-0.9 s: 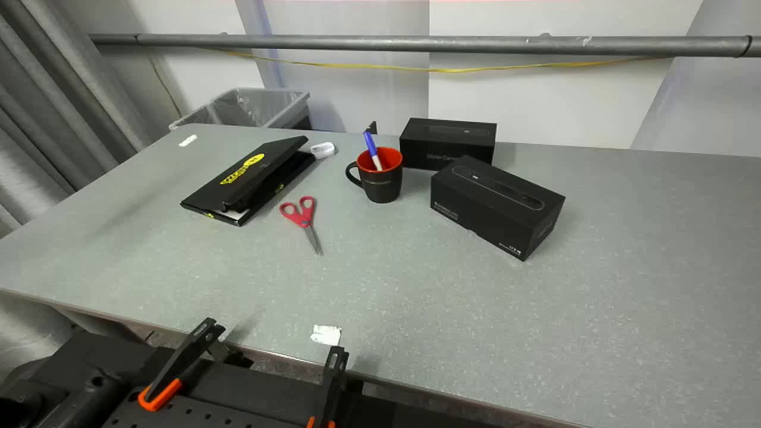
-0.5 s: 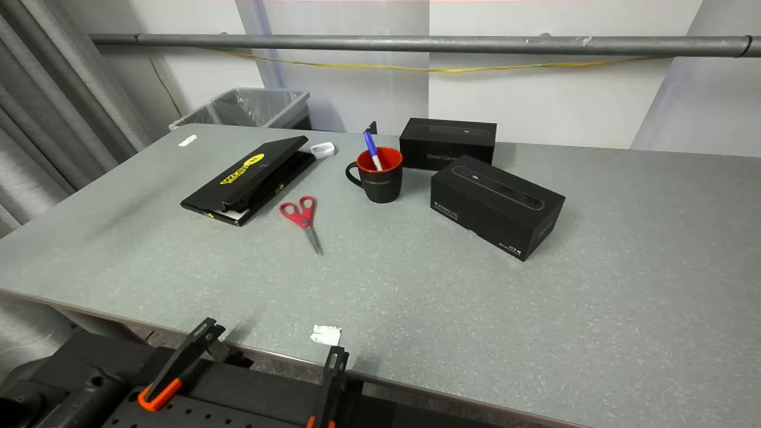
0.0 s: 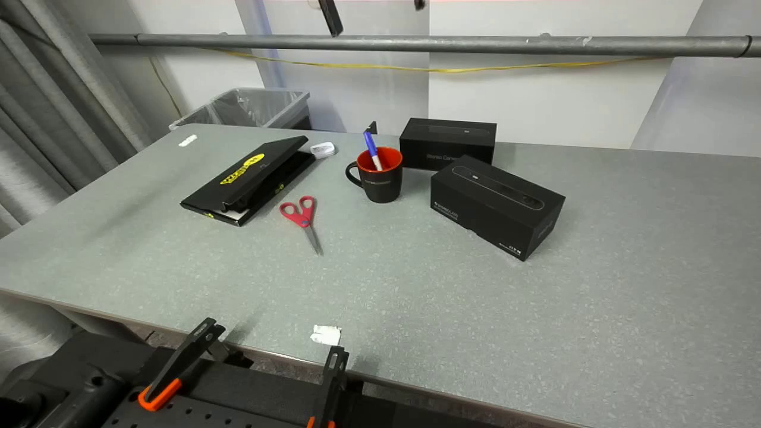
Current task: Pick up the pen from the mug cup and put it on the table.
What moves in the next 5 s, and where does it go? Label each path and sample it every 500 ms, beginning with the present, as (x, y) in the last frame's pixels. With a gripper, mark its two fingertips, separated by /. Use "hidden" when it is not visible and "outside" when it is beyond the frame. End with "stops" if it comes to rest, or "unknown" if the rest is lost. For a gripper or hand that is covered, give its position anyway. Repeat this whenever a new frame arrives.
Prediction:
white pen with blue cap: (376, 160) (376, 160) (376, 160) (376, 160) (376, 160) (376, 160) (376, 160) (375, 161) (374, 159) (371, 141) (323, 122)
gripper: (420, 5)/(343, 32) (392, 77)/(333, 89) (392, 80)/(334, 90) (387, 108)/(338, 111) (378, 116)/(334, 117) (378, 129)/(334, 130) (387, 139)/(344, 142) (383, 144)/(355, 147) (376, 142)/(367, 143) (376, 120)/(367, 121) (332, 97)/(322, 97)

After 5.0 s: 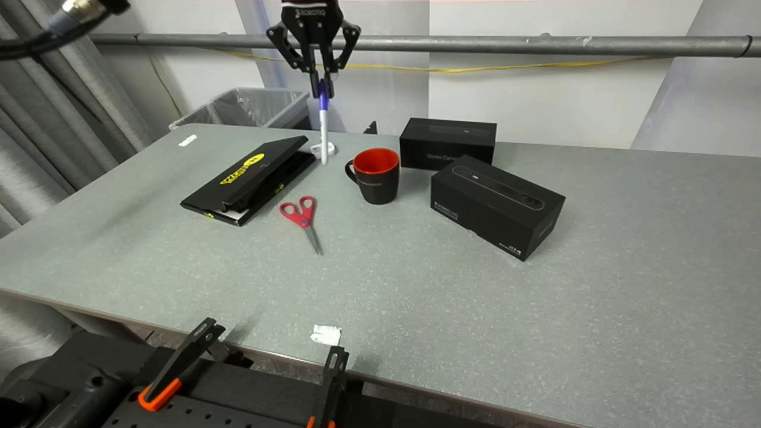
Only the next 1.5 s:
white pen with blue cap: (323, 122) (325, 201) (345, 224) (366, 243)
gripper: (332, 97)/(322, 97) (333, 169)/(322, 169) (365, 216)/(355, 216) (378, 217)/(364, 217)

